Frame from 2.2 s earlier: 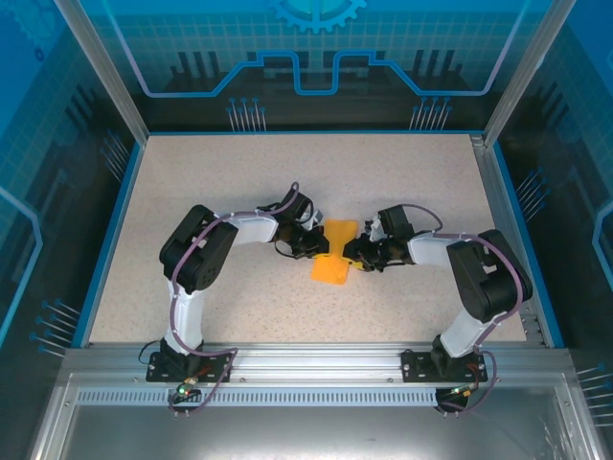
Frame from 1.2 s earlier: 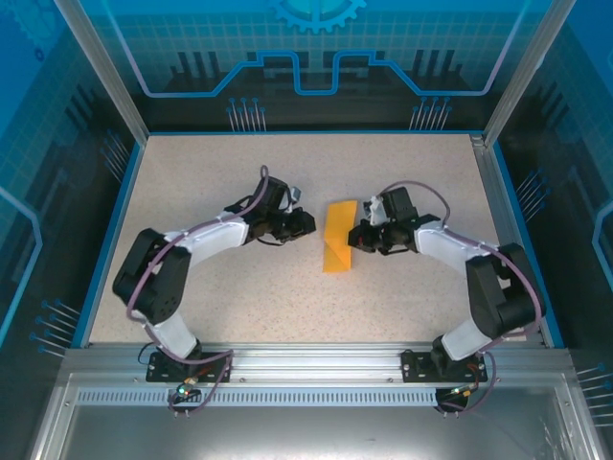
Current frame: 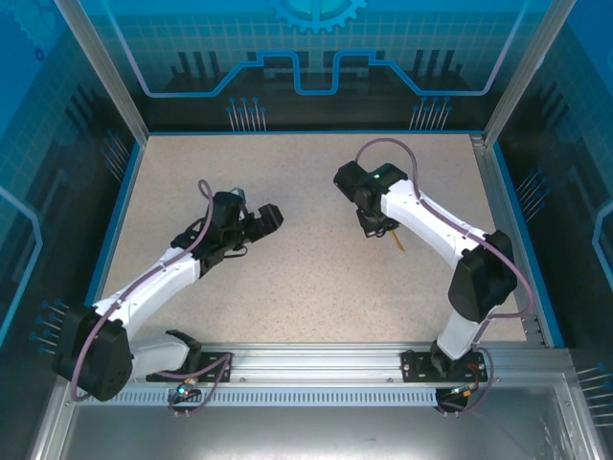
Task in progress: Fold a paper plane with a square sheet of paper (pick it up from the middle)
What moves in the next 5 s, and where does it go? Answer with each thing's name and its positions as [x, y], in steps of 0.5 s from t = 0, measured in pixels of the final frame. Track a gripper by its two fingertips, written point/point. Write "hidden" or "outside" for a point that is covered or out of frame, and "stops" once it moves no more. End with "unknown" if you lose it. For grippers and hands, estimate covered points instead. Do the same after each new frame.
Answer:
orange folded paper: [384, 217] [377, 222] [366, 233] [354, 244] [348, 247] [341, 246] [338, 245] stops
robot's left gripper: [251, 230]/[277, 216] [233, 238]/[259, 223] [224, 239]/[251, 224] [227, 241]/[254, 227] [260, 239]/[286, 226] [273, 237]/[298, 224] [298, 229]/[316, 220] [318, 228]/[332, 222] [321, 233]/[334, 227] stops
robot's right gripper: [389, 225]/[389, 224] [377, 226]/[378, 225] [360, 240]/[362, 239] [321, 256]/[338, 253] [345, 261]/[349, 262] [333, 263]/[337, 265] [330, 258]/[335, 261] [353, 255]/[361, 259] [354, 262]/[362, 266] [351, 262]/[360, 267] [338, 271]/[349, 277]

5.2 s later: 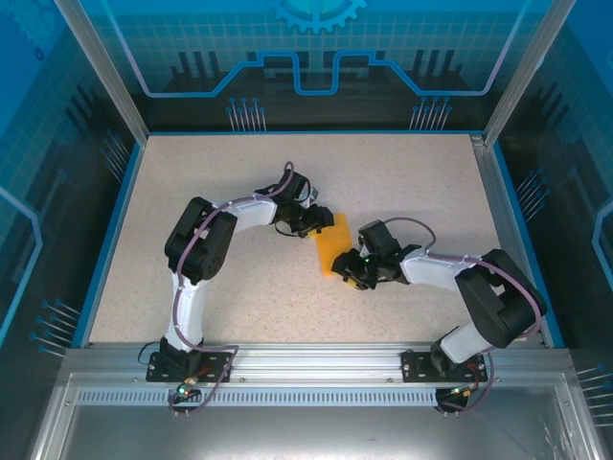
robot's left gripper: [319, 233]/[332, 227] [320, 233]/[332, 227] [320, 233]/[332, 227] [320, 233]/[332, 227] [320, 233]/[332, 227] [320, 233]/[331, 228] [320, 233]/[332, 229] [320, 233]/[333, 229] [320, 239]/[331, 234] [323, 253]/[332, 249] [323, 252]/[332, 249]
robot's right gripper: [334, 271]/[344, 279] [335, 264]/[345, 274] [342, 249]/[354, 259] [342, 242]/[357, 250] [341, 244]/[355, 252] [340, 246]/[354, 253] [342, 246]/[352, 253] [344, 251]/[349, 254] [342, 260]/[343, 260] [341, 258]/[345, 262] [341, 251]/[345, 255]

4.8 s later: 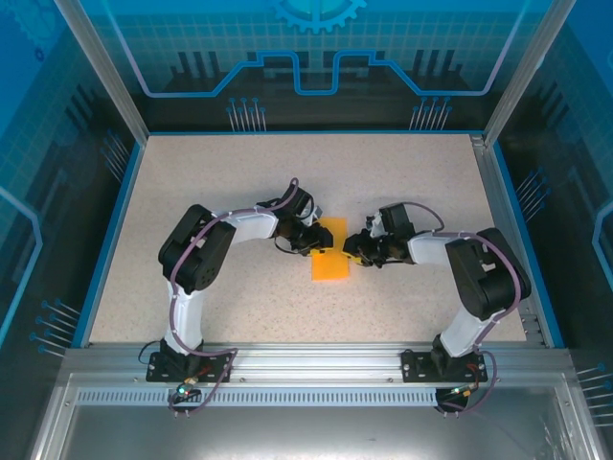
robot's left gripper: [323, 252]/[332, 249] [321, 248]/[334, 245] [325, 261]/[341, 270] [326, 268]/[340, 285] [328, 266]/[336, 276] [334, 269]/[334, 269] [331, 262]/[331, 262] [332, 266]/[332, 266] [330, 271]/[330, 271] [322, 267]/[322, 268] [319, 263]/[320, 263]
robot's right gripper: [342, 251]/[347, 255] [341, 254]/[344, 256] [340, 251]/[341, 252] [340, 253]/[341, 254] [340, 253]/[341, 255] [341, 253]/[343, 255] [358, 237]/[364, 242] [342, 226]/[345, 228] [329, 235]/[331, 237] [331, 241]/[333, 242] [331, 241]/[333, 242]

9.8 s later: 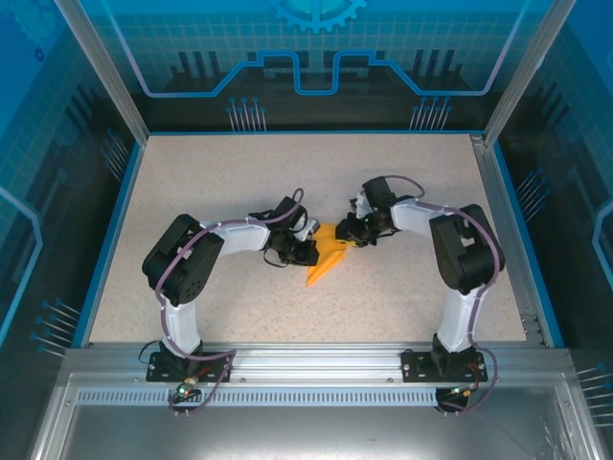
robot's right gripper: [336, 239]/[342, 242] [334, 263]/[334, 263] [311, 276]/[311, 276] [308, 278]/[308, 278] [309, 279]/[309, 279] [308, 284]/[308, 284] [316, 272]/[316, 272] [318, 273]/[318, 273] [318, 273]/[318, 273] [322, 265]/[322, 265] [326, 262]/[326, 262]

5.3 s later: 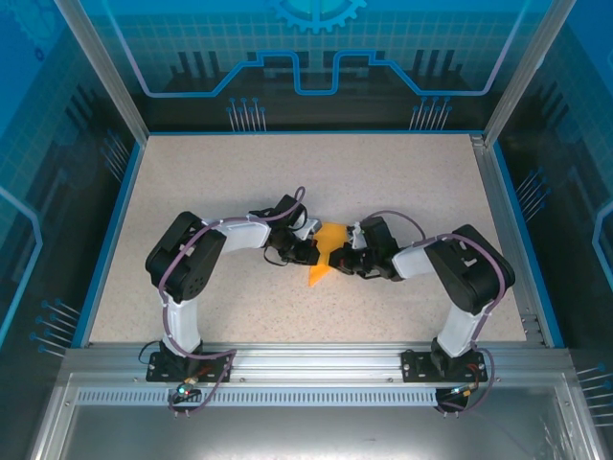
robot's left gripper: [316, 264]/[317, 264] [316, 264]/[317, 264] [316, 264]/[317, 264] [316, 264]/[317, 264] [316, 264]/[317, 264] [316, 264]/[317, 264] [316, 264]/[317, 264] [316, 264]/[317, 264] [306, 255]/[318, 256] [327, 268]/[330, 268] [324, 280]/[326, 280]
robot's right gripper: [327, 263]/[327, 263] [334, 255]/[334, 255] [336, 259]/[336, 259] [340, 251]/[340, 251] [343, 254]/[343, 254] [344, 251]/[345, 251] [344, 249]/[344, 249] [332, 257]/[332, 257] stops

